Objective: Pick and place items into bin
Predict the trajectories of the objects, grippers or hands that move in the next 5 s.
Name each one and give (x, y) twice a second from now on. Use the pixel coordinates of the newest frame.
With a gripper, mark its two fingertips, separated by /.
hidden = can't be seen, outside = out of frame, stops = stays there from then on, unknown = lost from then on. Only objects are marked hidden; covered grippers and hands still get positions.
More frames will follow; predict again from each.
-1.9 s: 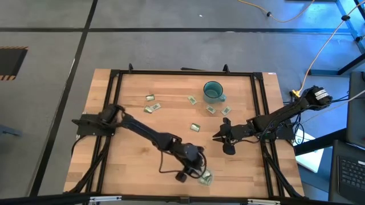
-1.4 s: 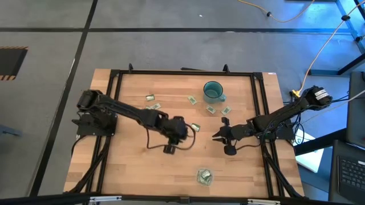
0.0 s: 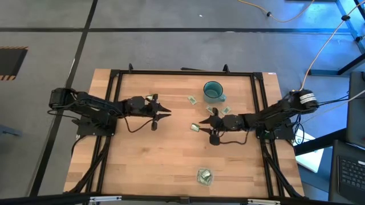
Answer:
small green toy banknote: (195, 128) (195, 128) (195, 127) (196, 126) (196, 130) (198, 146) (200, 163) (202, 176) stops
robot's right gripper: (199, 129)/(199, 123) (196, 131)/(196, 127) (197, 131)/(198, 127) (197, 130)/(198, 128) (197, 130)/(197, 129) (203, 159)/(203, 158) (203, 178)/(203, 177) (205, 181)/(205, 179) (206, 181)/(206, 178) (206, 164)/(207, 159) (225, 119)/(229, 116)

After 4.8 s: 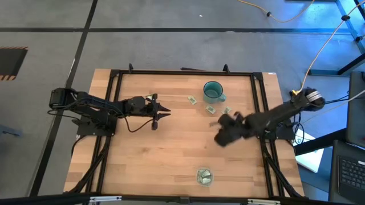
small green toy banknote: (226, 110) hidden hidden hidden hidden hidden (206, 158) hidden hidden hidden hidden
robot's right gripper: (218, 130)/(222, 126) (221, 114)/(225, 112) (224, 114)/(227, 112) (225, 116)/(227, 115) (224, 115)/(224, 115) (213, 119)/(213, 119) (207, 155)/(207, 155) (205, 181)/(205, 181) (207, 182)/(207, 182) (208, 181)/(209, 178) (213, 152)/(215, 149)

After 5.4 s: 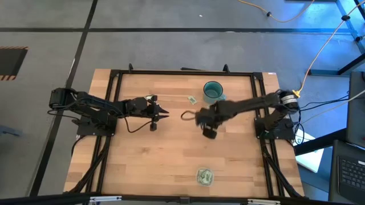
robot's right gripper: (212, 124)/(213, 121) (211, 114)/(212, 112) (209, 114)/(212, 110) (211, 115)/(215, 111) (213, 115)/(215, 113) (214, 116)/(214, 116) (205, 138)/(205, 138) (209, 178)/(209, 178) (210, 179)/(210, 179) (208, 177)/(209, 173) (213, 153)/(214, 149)

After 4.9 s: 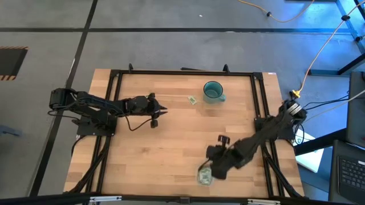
small green toy banknote: hidden hidden (156, 106) (156, 106) hidden hidden hidden (191, 137) (206, 166) (206, 178) (204, 178)
robot's left gripper: (168, 109)/(168, 112) (162, 111)/(162, 113) (158, 105)/(158, 108) (158, 105)/(158, 109) (158, 107)/(158, 109) (159, 108)/(159, 108) (175, 118)/(175, 118) (192, 138)/(192, 138) (209, 169)/(209, 169) (208, 178)/(208, 178) (206, 176)/(205, 179)
robot's right gripper: (212, 159)/(213, 155) (209, 134)/(210, 130) (209, 127)/(209, 123) (206, 115)/(207, 111) (205, 109)/(206, 105) (206, 107)/(207, 104) (210, 118)/(210, 115) (211, 122)/(211, 119) (213, 125)/(213, 121) stops

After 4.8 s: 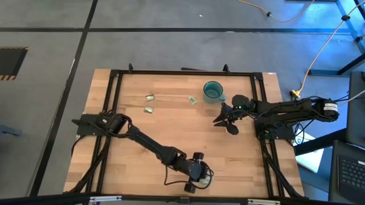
small green toy banknote: (148, 109) (148, 109) (148, 109) hidden hidden hidden hidden hidden hidden (189, 146) (196, 159)
robot's left gripper: (206, 177)/(205, 178) (202, 168)/(201, 172) (182, 133)/(182, 136) (161, 113)/(162, 115) (153, 107)/(154, 111) (152, 107)/(152, 111) (152, 111)/(152, 113) (152, 111)/(152, 112) (169, 117)/(169, 118) (187, 137)/(187, 138) (197, 160)/(197, 161)
robot's right gripper: (214, 126)/(213, 122) (214, 126)/(213, 122) (214, 126)/(214, 123) (214, 126)/(213, 123) (213, 125)/(213, 122) (213, 122)/(212, 118) (213, 122)/(212, 118) (213, 122)/(212, 118) (212, 119)/(212, 115) stops

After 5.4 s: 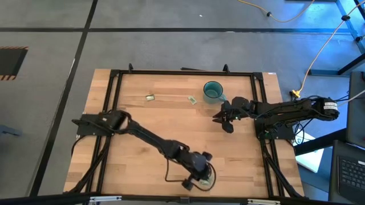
robot's left gripper: (208, 179)/(208, 179) (206, 178)/(206, 179) (206, 174)/(204, 178) (195, 143)/(194, 148) (180, 118)/(179, 122) (166, 103)/(166, 106) (154, 93)/(156, 97) (154, 98)/(154, 101) (153, 99)/(153, 101) (159, 101)/(159, 101) (183, 121)/(183, 121)
robot's right gripper: (213, 121)/(213, 118) (213, 125)/(213, 122) (213, 126)/(213, 123) (215, 129)/(215, 126) (216, 133)/(216, 130) (214, 133)/(214, 129) (212, 129)/(212, 126) (212, 128)/(212, 125) (212, 128)/(212, 125) (212, 128)/(212, 124) (212, 125)/(212, 122)

